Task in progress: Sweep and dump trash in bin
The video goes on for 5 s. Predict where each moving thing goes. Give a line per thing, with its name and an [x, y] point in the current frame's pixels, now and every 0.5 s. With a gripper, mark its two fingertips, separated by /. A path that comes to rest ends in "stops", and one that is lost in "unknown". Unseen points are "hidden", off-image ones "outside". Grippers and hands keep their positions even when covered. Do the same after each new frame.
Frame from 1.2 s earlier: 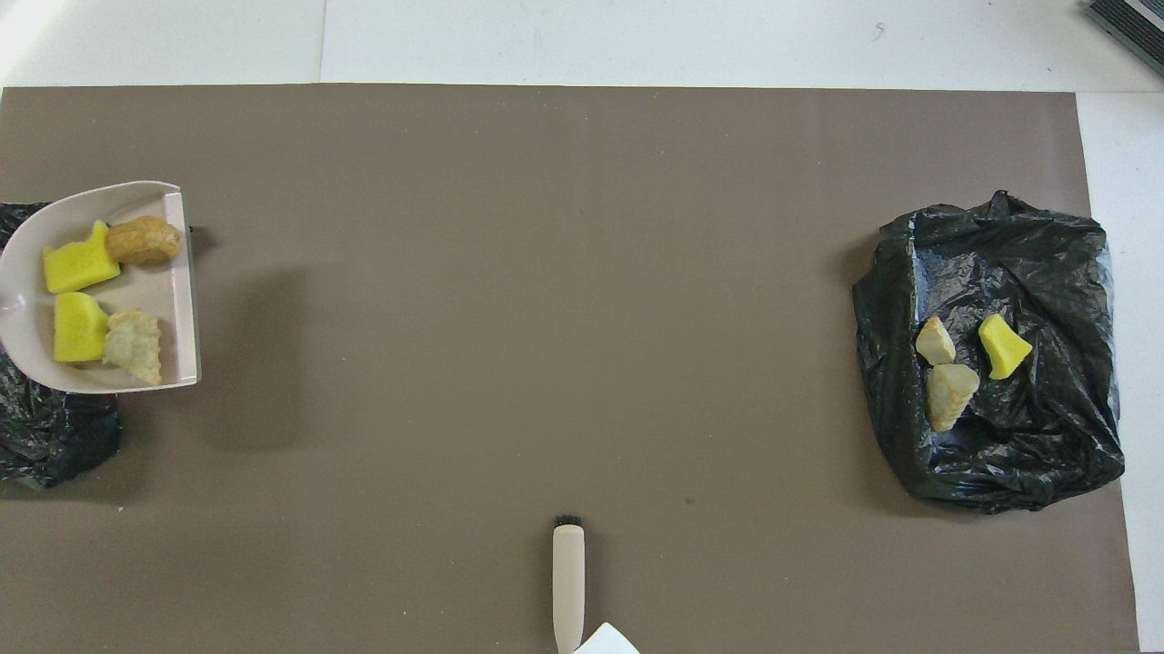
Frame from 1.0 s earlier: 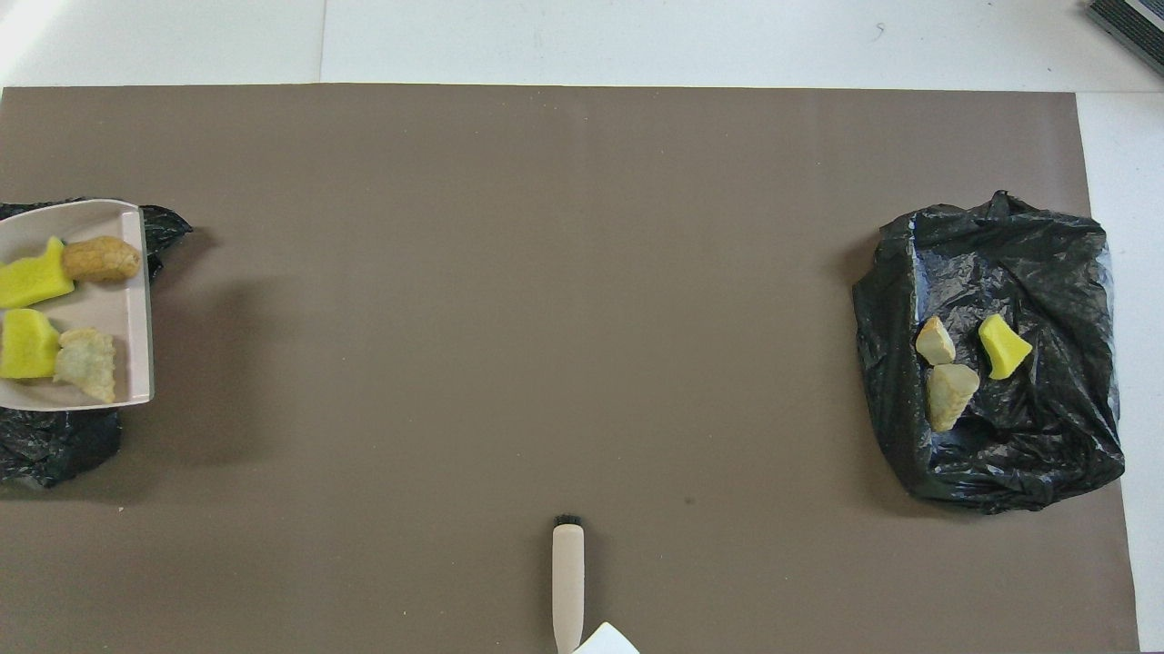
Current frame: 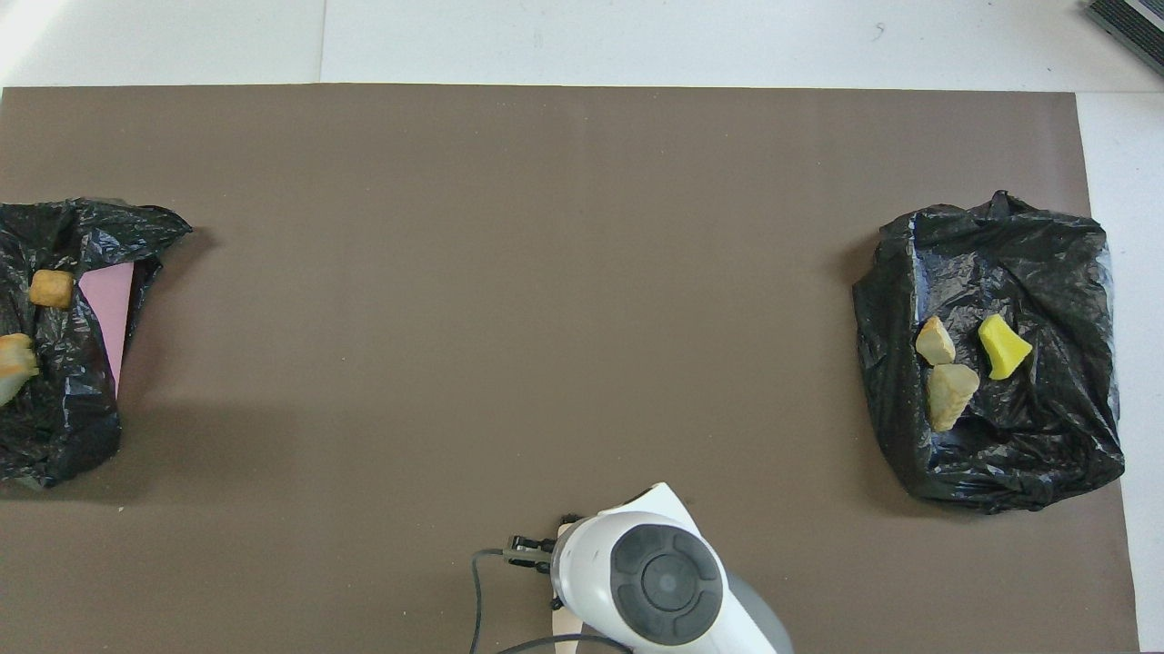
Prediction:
beige dustpan: hidden hidden hidden [91, 273] [190, 261] [376, 249] [514, 258] [558, 284] [571, 303] stops
robot's left gripper: outside outside outside [42, 339]/[18, 316] [231, 350]/[203, 338] [390, 363]/[362, 355] [523, 353]/[500, 350] [570, 388]/[543, 386] [508, 323]/[439, 332] [380, 248]/[309, 264] [241, 230]/[163, 241]
robot's right gripper: [601, 563]/[536, 550] [714, 429]/[637, 404] [893, 343]/[800, 327] [1028, 341]/[922, 314] [1071, 306]/[964, 274] [1072, 305]/[965, 273] [1070, 305]/[963, 274] [1131, 293]/[1019, 286] [1139, 311]/[1027, 310] [1151, 321]/[1039, 317] [1146, 321]/[1034, 317]

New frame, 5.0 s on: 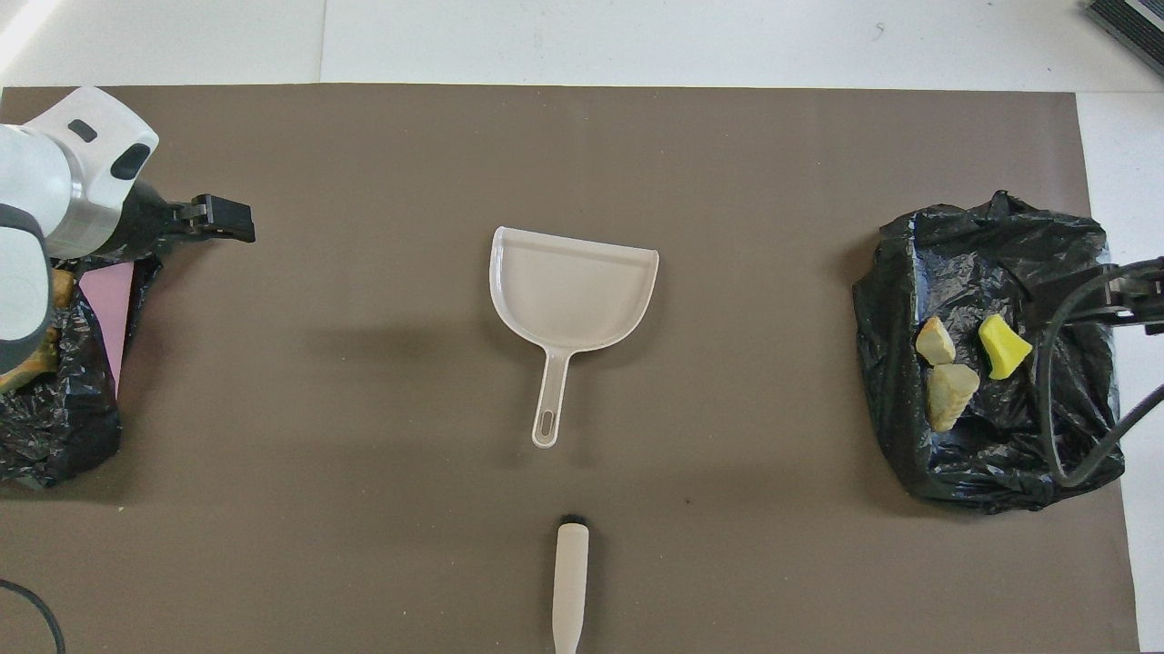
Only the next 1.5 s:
robot's left gripper: [241, 230]/[163, 241] [180, 237]/[94, 236] [146, 267]/[50, 266] [130, 301]/[30, 299]

